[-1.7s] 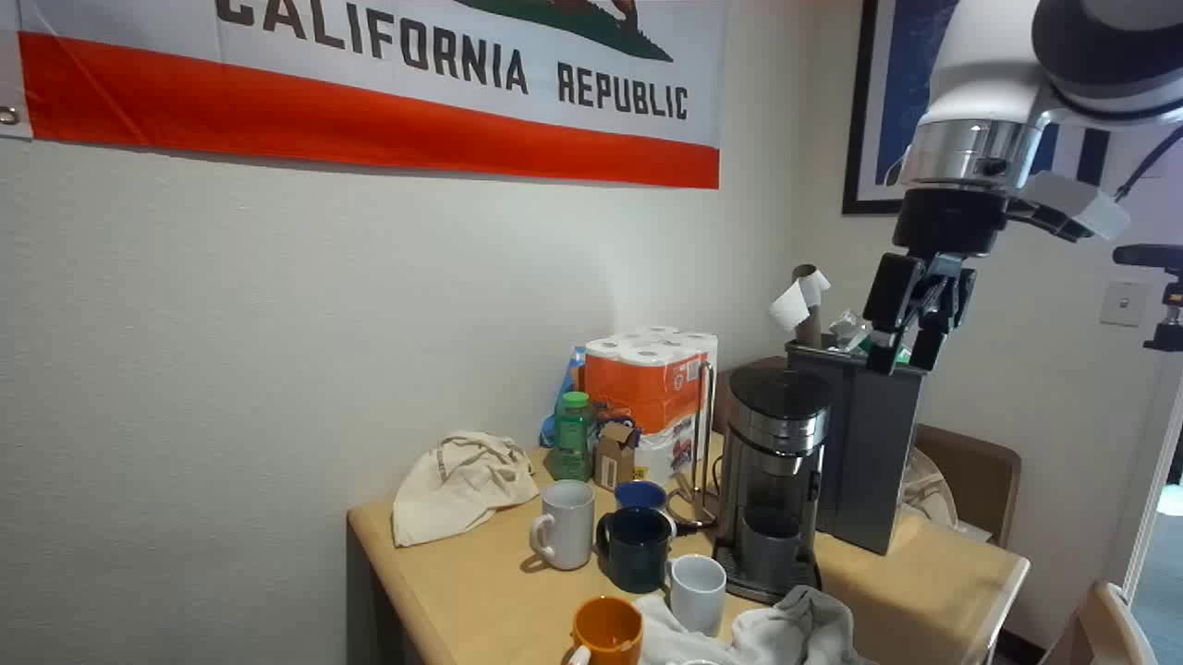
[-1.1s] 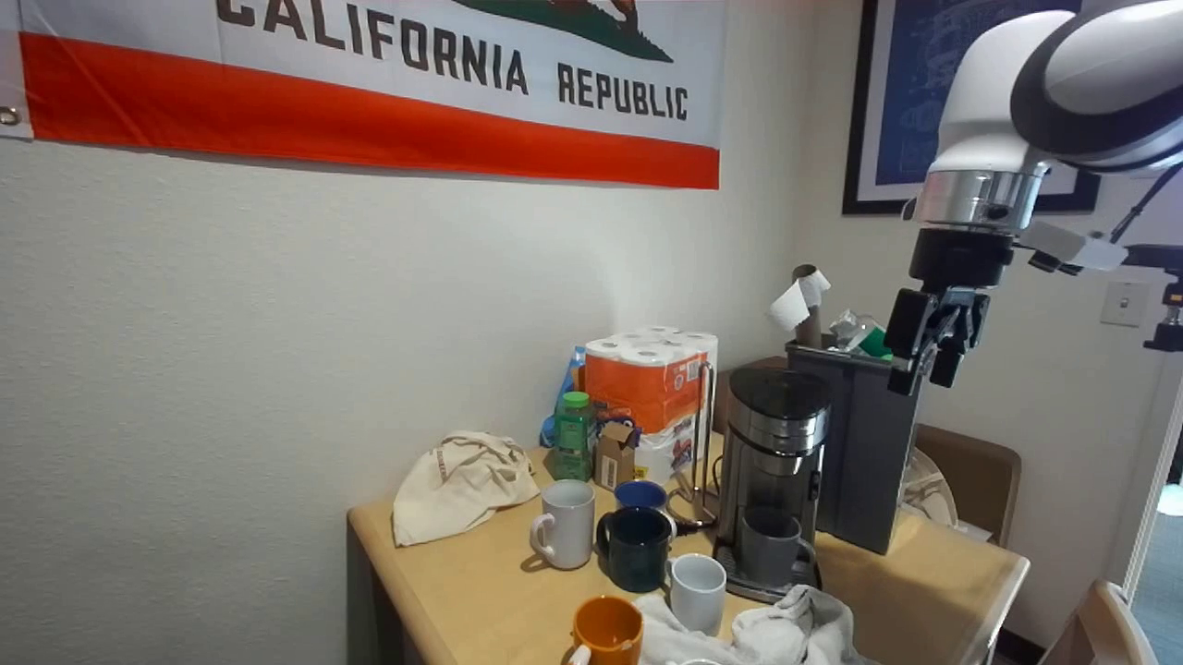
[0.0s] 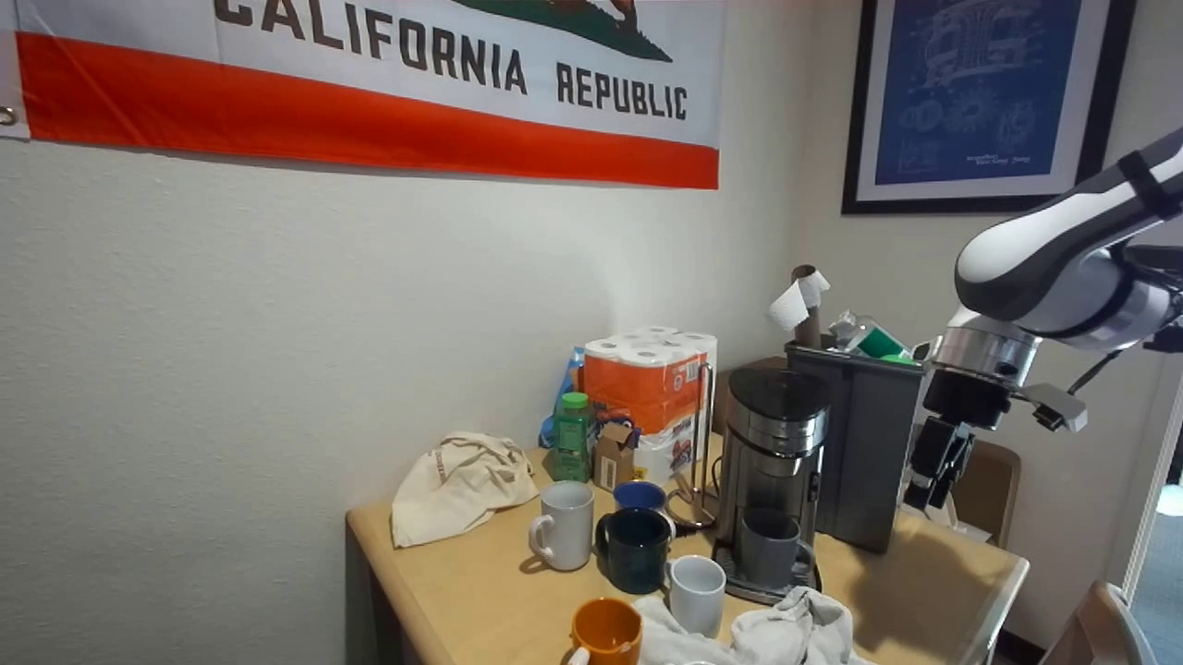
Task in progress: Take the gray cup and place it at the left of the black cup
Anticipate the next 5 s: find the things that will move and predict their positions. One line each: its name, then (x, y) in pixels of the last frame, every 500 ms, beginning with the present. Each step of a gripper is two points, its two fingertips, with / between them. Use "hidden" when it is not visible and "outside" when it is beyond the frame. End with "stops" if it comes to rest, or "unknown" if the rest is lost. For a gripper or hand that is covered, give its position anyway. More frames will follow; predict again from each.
gray cup: (771, 547) (771, 547) (771, 547) (771, 547) (771, 547) (771, 547) (771, 547) (767, 545) (779, 551) (799, 565) (810, 573)
gripper: (930, 504)/(915, 506) (927, 509)/(911, 510) (886, 551)/(870, 554) (849, 575)/(835, 585) (826, 557)/(812, 571) (814, 559)/(799, 576) (806, 560)/(796, 571) (802, 565)/(798, 568) (805, 565)/(801, 568) (842, 584)/(838, 588) (864, 589)/(861, 594)

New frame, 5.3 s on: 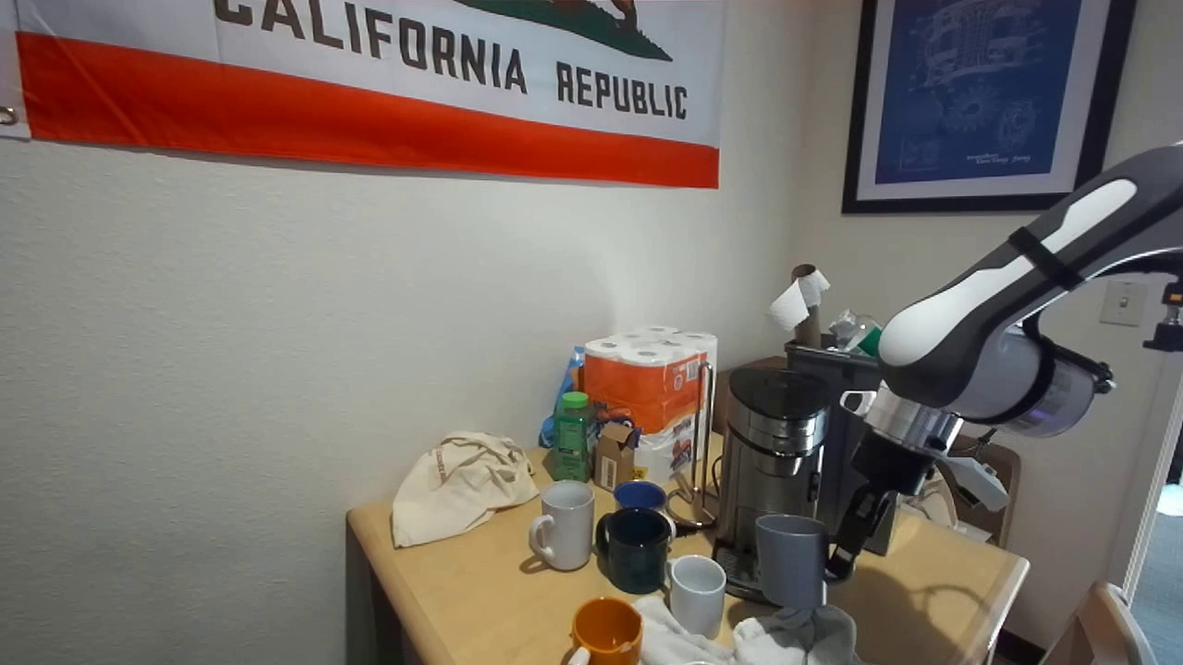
gray cup: (793, 562) (731, 580) (664, 592) (596, 582) (554, 565) (534, 562) (524, 571) (523, 580) (532, 587) stops
gripper: (839, 569)/(836, 573) (779, 588)/(778, 592) (708, 598)/(708, 604) (639, 591)/(637, 596) (588, 573)/(585, 579) (570, 574)/(567, 580) (558, 591)/(553, 598) (559, 585)/(555, 592) (570, 590)/(567, 599) (577, 572)/(566, 601) (578, 561)/(559, 607)

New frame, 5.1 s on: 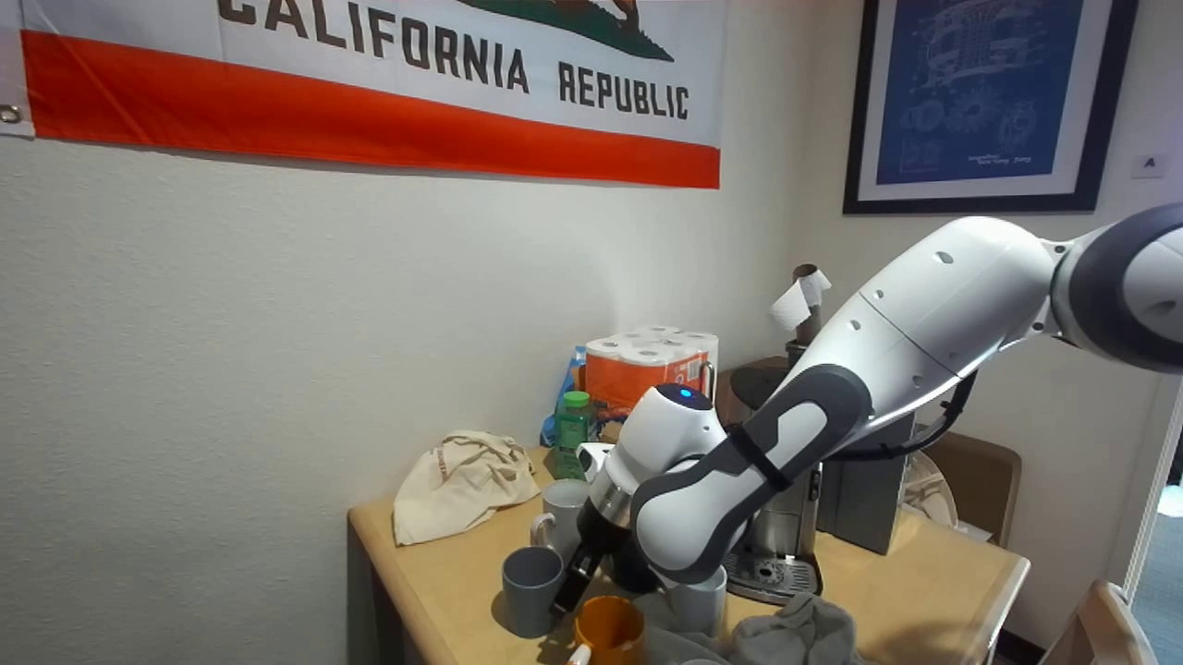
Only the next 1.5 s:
gripper: (577, 565)/(557, 611) (578, 552)/(558, 594) (577, 500)/(556, 534) (616, 418)/(598, 439)

